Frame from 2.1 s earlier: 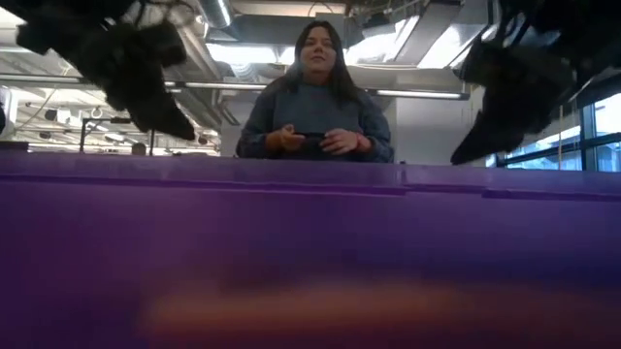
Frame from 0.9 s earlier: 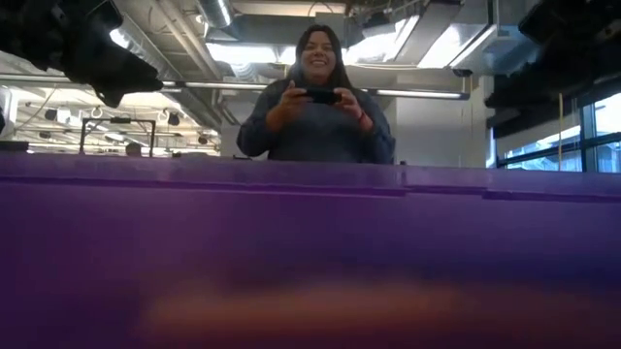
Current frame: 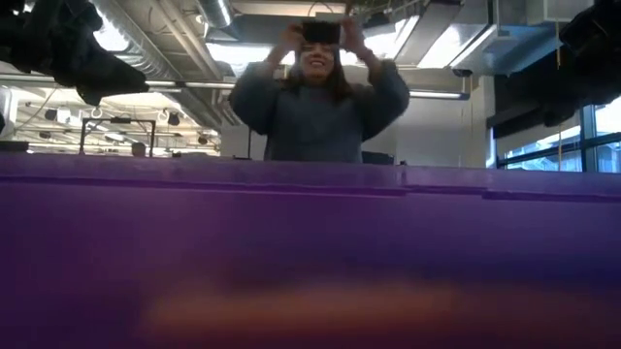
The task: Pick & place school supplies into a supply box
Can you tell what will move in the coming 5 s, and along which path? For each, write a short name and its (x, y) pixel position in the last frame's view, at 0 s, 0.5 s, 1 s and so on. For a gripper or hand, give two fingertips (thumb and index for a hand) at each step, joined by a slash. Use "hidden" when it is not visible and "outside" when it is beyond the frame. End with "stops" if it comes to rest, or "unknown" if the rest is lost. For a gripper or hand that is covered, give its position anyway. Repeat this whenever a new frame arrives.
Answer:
hand on the left: (300, 41)/(301, 26) (302, 9)/(301, 0) outside outside outside outside (290, 26)/(290, 13) (286, 83)/(291, 78) (282, 141)/(292, 143) outside outside
hand on the right: (341, 43)/(343, 21) (339, 11)/(343, 0) outside outside outside outside (332, 28)/(335, 13) (328, 88)/(324, 80) (324, 147)/(314, 147) outside outside
robot's left gripper: (149, 88)/(145, 81) (149, 89)/(146, 81) (149, 88)/(146, 81) (149, 88)/(146, 81) (149, 88)/(146, 81) (149, 88)/(146, 81) (149, 88)/(146, 81) (156, 61)/(153, 48) (169, 71)/(163, 56) (178, 115)/(176, 105) (187, 142)/(187, 142)
robot's right gripper: (516, 92)/(510, 97) (513, 104)/(507, 107) (513, 106)/(508, 109) (513, 105)/(508, 109) (513, 105)/(508, 109) (513, 105)/(508, 109) (513, 105)/(508, 109) (532, 88)/(523, 94) (493, 84)/(483, 91) (436, 138)/(430, 144) (405, 38)/(396, 53)

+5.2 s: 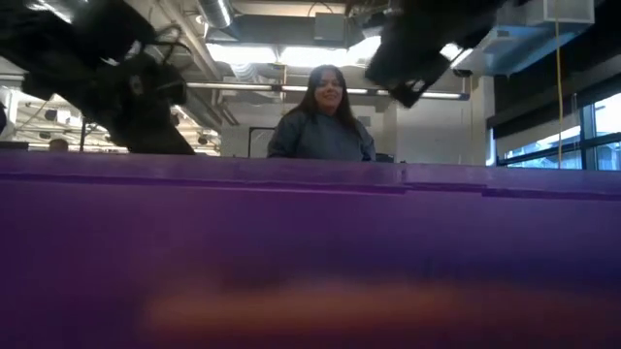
purple plastic supply box: (310, 256) (310, 255) (310, 255) (310, 255) (310, 256) (309, 257) (307, 259) (305, 262) (300, 256) (296, 251) (294, 232)
robot's left gripper: (200, 163)/(200, 163) (239, 196)/(239, 195) (248, 230)/(248, 230) (252, 235)/(252, 235) (254, 234)/(254, 234) (253, 232)/(253, 231) (250, 229)/(250, 229) (252, 216)/(252, 215) (260, 191)/(260, 191) (258, 191)/(258, 190) (260, 176)/(260, 176)
robot's right gripper: (376, 74)/(368, 88) outside/(315, 11) outside outside outside outside outside outside outside/(611, 268) outside/(575, 264) outside/(564, 270)

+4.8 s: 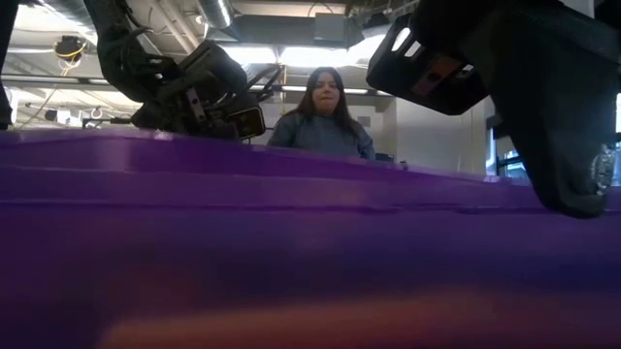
purple plastic supply box: (293, 248) (296, 208) (296, 208) (296, 208) (296, 208) (296, 208) (296, 208) (296, 211) (294, 239) (296, 249) (266, 255)
robot's left gripper: (257, 189)/(257, 189) (262, 170)/(262, 170) (260, 167)/(259, 166) (258, 193)/(257, 192) (275, 196)/(267, 188) (282, 193)/(276, 187) (276, 228)/(272, 224) (271, 229)/(270, 229) (274, 210)/(274, 210) (267, 202)/(267, 202) (265, 193)/(265, 193)
robot's right gripper: outside/(572, 263) (529, 259)/(486, 255) (441, 234)/(417, 231) (397, 230)/(384, 226) (418, 239)/(406, 234) (425, 238)/(412, 233) (427, 238)/(412, 233) (423, 236)/(409, 232) (392, 210)/(387, 208) (341, 137)/(344, 144) (268, 122)/(272, 132)

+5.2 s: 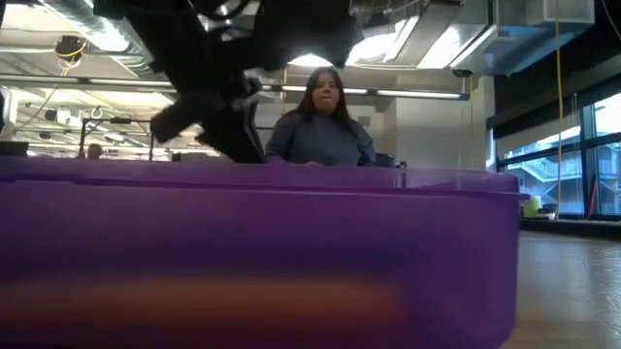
purple plastic supply box: (254, 257) (253, 252) (258, 252) (259, 249) (257, 245) (221, 242) (180, 238) (182, 207) (184, 176) (158, 185) (139, 184)
robot's left gripper: (265, 173)/(265, 173) (263, 153)/(263, 153) (256, 148)/(256, 149) (251, 146)/(251, 146) (253, 133)/(253, 133) (262, 119)/(262, 120) (263, 118)/(262, 122) (281, 74)/(278, 82) (266, 43)/(263, 44) (210, 86)/(206, 89) (185, 40)/(184, 36)
robot's right gripper: (263, 70)/(265, 83) (300, 58)/(302, 68) (299, 102)/(302, 109) (316, 128)/(319, 134) (301, 173)/(303, 181) (293, 166)/(293, 176) (291, 160)/(290, 170) (288, 146)/(285, 157) (281, 129)/(277, 140) (267, 94)/(262, 107) (221, 110)/(218, 123)

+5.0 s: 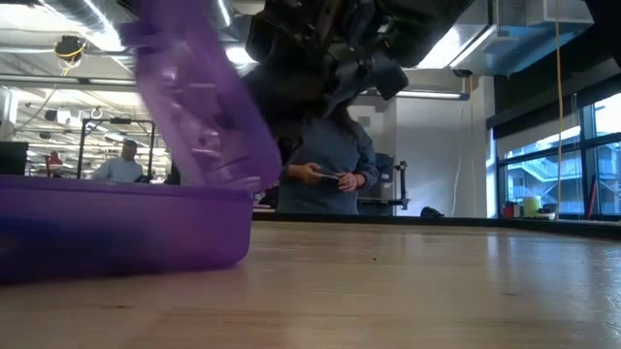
purple plastic supply box: (141, 182) (122, 206) (119, 210) (120, 211) (121, 211) (123, 213) (123, 213) (134, 211) (150, 210) (164, 209) (172, 215)
robot's left gripper: (186, 40)/(185, 38) (172, 43)/(169, 39) (170, 49)/(167, 45) (163, 53)/(160, 48) (153, 104)/(145, 94) (138, 179)/(129, 178) (128, 131)/(119, 125) (21, 199)/(9, 200) (120, 209)/(120, 213) (171, 213)/(172, 213) (156, 217)/(156, 219)
robot's right gripper: (224, 110)/(221, 123) (186, 121)/(185, 133) (172, 160)/(175, 165) (181, 188)/(183, 192) (184, 194)/(187, 198) (185, 196)/(187, 200) (183, 193)/(186, 197) (200, 131)/(202, 136) (256, 207)/(257, 209) (307, 242)/(307, 242) (327, 227)/(327, 227)

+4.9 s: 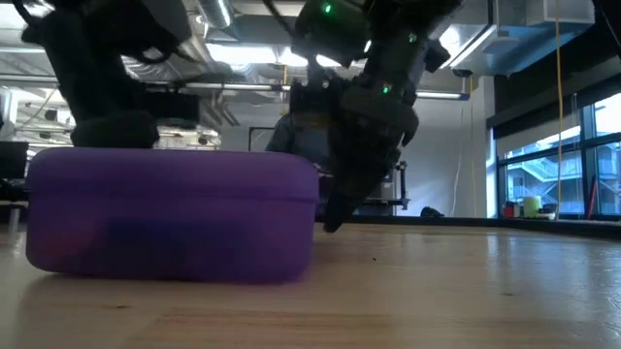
hand on the left: outside (310, 105)/(315, 111) (309, 57)/(305, 45) (293, 8)/(292, 0) outside outside outside outside (306, 43)/(303, 28) (358, 90)/(358, 84) (411, 138)/(414, 140)
hand on the right: outside (340, 115)/(337, 110) (341, 59)/(341, 43) (330, 9)/(333, 0) outside outside outside outside (343, 40)/(347, 17) (382, 92)/(385, 82) (420, 144)/(424, 146)
robot's left gripper: (158, 227)/(159, 230) (152, 119)/(151, 117) (126, 88)/(118, 78) (127, 90)/(119, 80) (137, 74)/(127, 60) (165, 88)/(160, 78) stops
robot's right gripper: (324, 235)/(324, 236) (378, 160)/(376, 165) (454, 98)/(447, 105) (476, 100)/(470, 106) (480, 86)/(473, 93) (492, 77)/(483, 84) (486, 77)/(480, 84) (486, 87)/(481, 93) stops

